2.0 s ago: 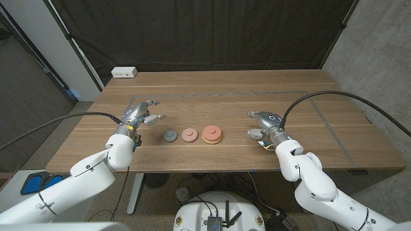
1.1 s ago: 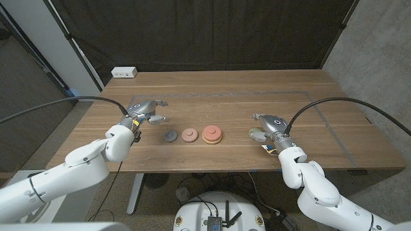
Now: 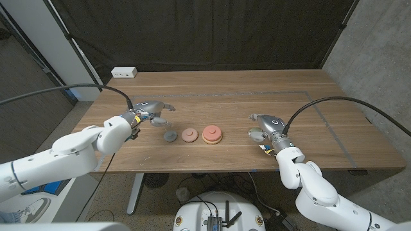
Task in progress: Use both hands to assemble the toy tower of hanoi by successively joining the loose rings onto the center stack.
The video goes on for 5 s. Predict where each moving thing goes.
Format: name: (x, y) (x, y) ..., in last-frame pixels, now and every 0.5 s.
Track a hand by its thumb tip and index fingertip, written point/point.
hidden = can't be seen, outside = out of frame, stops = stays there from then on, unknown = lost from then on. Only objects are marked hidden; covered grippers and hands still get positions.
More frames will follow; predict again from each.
left robot hand: (171, 125)/(175, 110) (176, 129)/(180, 114) (179, 135)/(184, 119) (181, 139)/(187, 120) (183, 142)/(189, 122) (185, 144)/(192, 124) (187, 145)/(193, 125) (189, 145)/(194, 127) stops

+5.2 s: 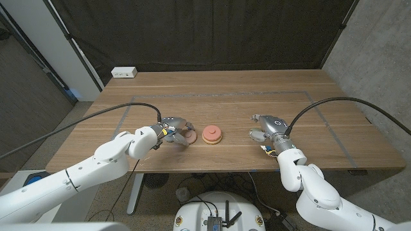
light pink ring: (189, 137) (187, 133) (186, 130) (185, 127) (184, 124) (185, 122) (187, 121) (192, 121) (197, 121) (202, 122) (206, 124)
left robot hand: (187, 145)/(193, 130) (186, 142)/(192, 126) (184, 139)/(191, 123) (183, 136)/(190, 120) (181, 133)/(189, 117) (182, 130)/(191, 115) (185, 130)/(194, 114) (189, 129)/(198, 114) (194, 130)/(204, 115) (198, 131)/(208, 116) (202, 133)/(212, 118)

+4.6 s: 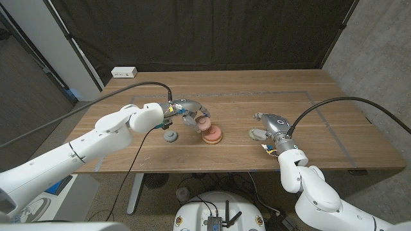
light pink ring: (203, 123) (207, 125) (210, 126) (211, 127) (212, 128) stops
left robot hand: (199, 132)/(209, 116) (203, 133)/(213, 118) (206, 135)/(216, 120) (207, 135)/(217, 121) (208, 136)/(218, 122) stops

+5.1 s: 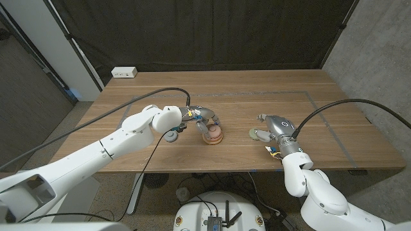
left robot hand: (209, 138)/(219, 124) (209, 137)/(220, 123) (208, 137)/(219, 122) (205, 136)/(215, 120) (201, 134)/(209, 118) (196, 133)/(200, 116) (190, 131)/(193, 114) (184, 129)/(185, 113) (177, 129)/(177, 112) (172, 128)/(171, 111) (170, 129)/(168, 111)
right robot hand: (254, 131)/(258, 118) (254, 131)/(258, 118) (254, 130)/(258, 117) (254, 129)/(256, 116) (253, 128)/(255, 114) stops

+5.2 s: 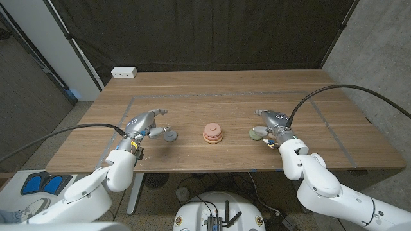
left robot hand: (169, 129)/(167, 112) (168, 130)/(166, 113) (168, 131)/(166, 114) (168, 131)/(165, 116) (168, 132)/(165, 117) (168, 132)/(165, 117) (170, 133)/(166, 119) stops
right robot hand: (253, 128)/(255, 113) (253, 131)/(255, 116) (252, 133)/(256, 119) (252, 135)/(256, 121) (252, 136)/(257, 123) stops

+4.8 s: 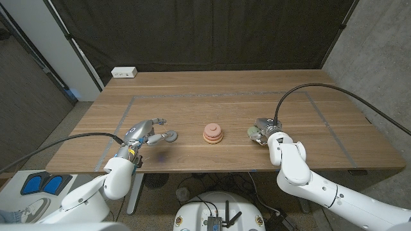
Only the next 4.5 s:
green ring: (254, 132) (254, 133) (253, 132) (253, 128) (253, 125) (252, 122) (245, 119) (237, 117) (230, 116) (223, 116)
right robot hand: (250, 137)/(256, 125) (250, 139)/(255, 126) (249, 138)/(254, 126) (249, 135)/(254, 122) (249, 131)/(254, 118) (248, 128)/(253, 115) (243, 125)/(246, 112) (235, 124)/(237, 110) (229, 123)/(229, 108) (224, 123)/(223, 108)

